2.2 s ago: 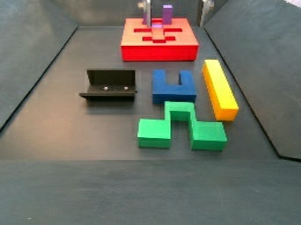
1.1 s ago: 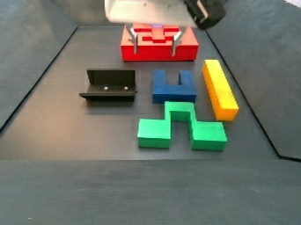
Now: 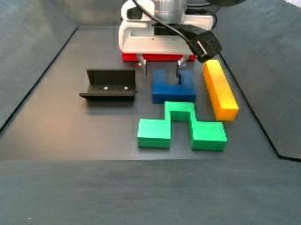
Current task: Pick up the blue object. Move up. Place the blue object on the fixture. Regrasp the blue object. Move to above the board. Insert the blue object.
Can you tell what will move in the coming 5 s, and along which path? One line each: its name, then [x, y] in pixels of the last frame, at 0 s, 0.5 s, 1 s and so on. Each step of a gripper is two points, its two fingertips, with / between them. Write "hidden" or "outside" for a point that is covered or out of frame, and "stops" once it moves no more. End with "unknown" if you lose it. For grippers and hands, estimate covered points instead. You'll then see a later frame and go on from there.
blue U-shaped block: [174, 86] [177, 86] [179, 86] [180, 86] [181, 85] [181, 78] [181, 67] [162, 61] [142, 51] [127, 43] [116, 46]
gripper: [145, 74]/[174, 75] [146, 77]/[176, 78] [155, 78]/[169, 79] [155, 76]/[169, 76] [156, 77]/[169, 77] [158, 68]/[172, 69] [156, 59]/[171, 59] [140, 47]/[156, 51] [119, 33]/[135, 37] [104, 24]/[122, 27] [91, 22]/[109, 26]

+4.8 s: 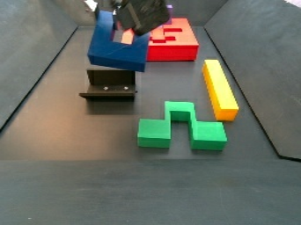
blue U-shaped block: [119, 43] [111, 50] [103, 57] [98, 60] [101, 63] [104, 66] [106, 68] [109, 73] stops
gripper: [96, 22]/[114, 26] [84, 21]/[103, 25] [78, 34]/[96, 38] [74, 37]/[91, 41] [77, 44]/[93, 47] [82, 47]/[98, 50] [86, 54]/[101, 56] [79, 55]/[112, 59] [67, 45]/[103, 50] [69, 40]/[104, 41] [71, 36]/[104, 35]

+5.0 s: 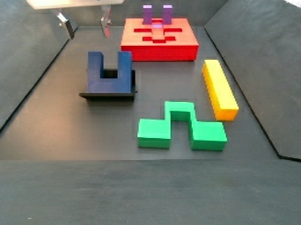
gripper: [71, 36]/[104, 35] [74, 41]/[103, 43] [80, 39]/[109, 40] [86, 45]/[116, 42] [83, 47]/[114, 44] [81, 43]/[114, 41] [73, 30]/[107, 38] [70, 32]/[105, 39] [75, 35]/[109, 39] [72, 49]/[106, 52] [78, 62]/[112, 64]

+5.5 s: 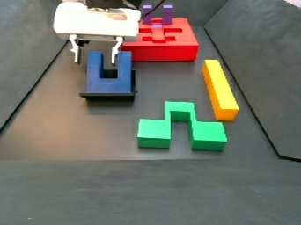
blue U-shaped block: [109, 73] [108, 73] [104, 72] [104, 71] [104, 70] [103, 70] [89, 13] hidden hidden hidden hidden
gripper: [77, 62]/[111, 64] [74, 63]/[107, 64] [84, 65]/[98, 65] [84, 64]/[99, 65] [84, 64]/[99, 64] [83, 61]/[97, 61] outside outside outside outside outside

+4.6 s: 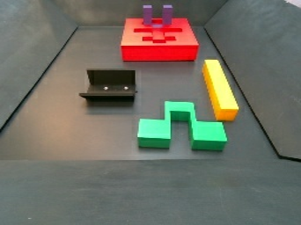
blue U-shaped block: hidden hidden hidden [164, 0] [160, 4] [155, 11] [156, 15] [157, 20] [158, 24] [159, 27] [159, 31]
gripper: outside outside outside outside outside outside [134, 2]/[147, 3] [135, 8]/[148, 9] [138, 12]/[150, 13] [142, 13]/[154, 14] [141, 18]/[153, 19]

